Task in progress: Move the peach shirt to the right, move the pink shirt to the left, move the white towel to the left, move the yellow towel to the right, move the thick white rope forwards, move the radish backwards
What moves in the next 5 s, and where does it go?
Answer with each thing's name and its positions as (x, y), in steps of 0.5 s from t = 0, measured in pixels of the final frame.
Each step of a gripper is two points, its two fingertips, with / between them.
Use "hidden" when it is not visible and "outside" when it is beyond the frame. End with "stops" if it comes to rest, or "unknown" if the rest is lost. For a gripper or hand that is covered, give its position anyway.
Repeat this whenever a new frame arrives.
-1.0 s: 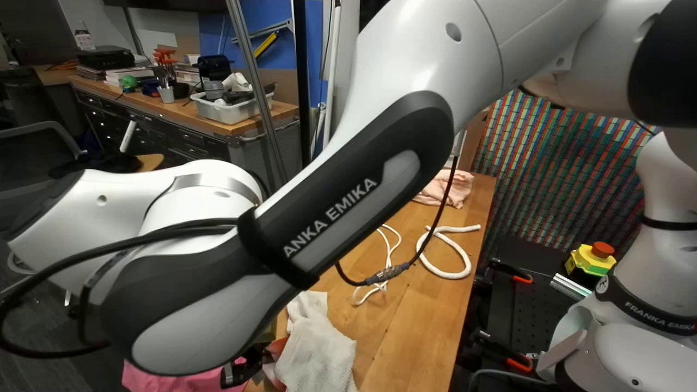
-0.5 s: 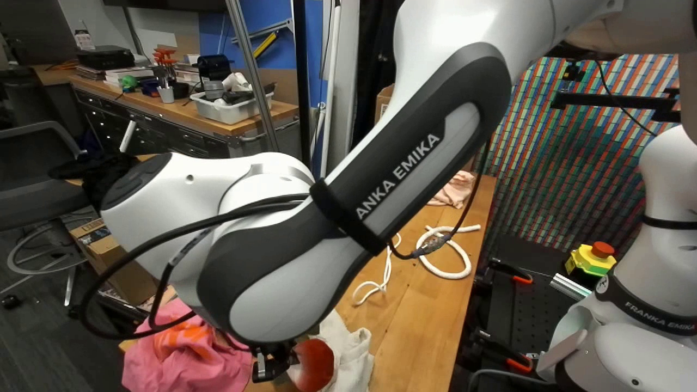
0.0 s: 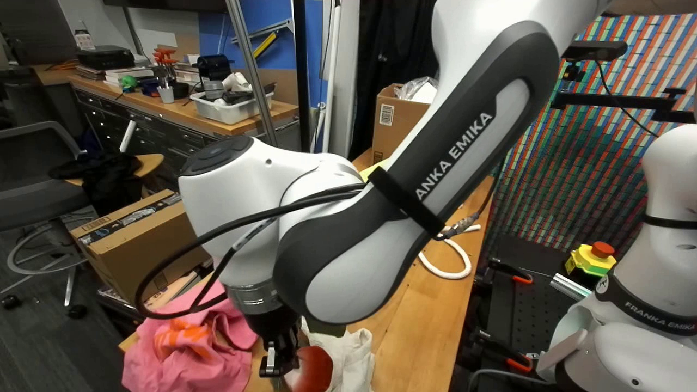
red plush radish with green leaves: (309, 371) (294, 363) (283, 342) (263, 310) (275, 270) (286, 241) (283, 240) (282, 243) (279, 251) (278, 248) (279, 243)
gripper: (291, 359)/(290, 365) (277, 347)/(275, 353) (271, 310)/(267, 314) (259, 277)/(254, 279) (279, 231)/(275, 231) (289, 215)/(284, 215) (288, 215)/(284, 215) (300, 222)/(296, 221) (283, 229)/(279, 229) (289, 229)/(285, 229) (289, 219)/(283, 218)

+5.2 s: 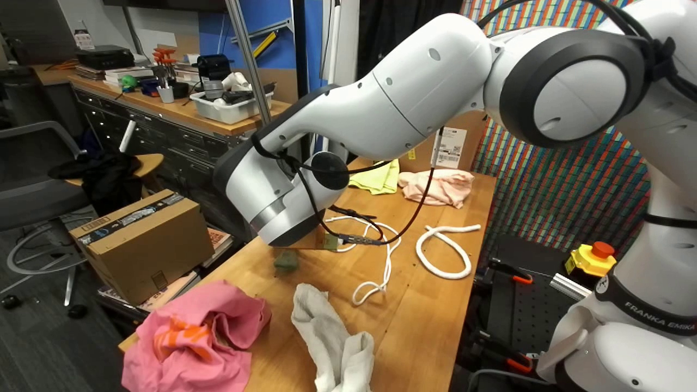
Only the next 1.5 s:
gripper: (291, 222)/(276, 221) (303, 226)/(271, 228) (313, 229)/(279, 237) (355, 242)/(322, 261)

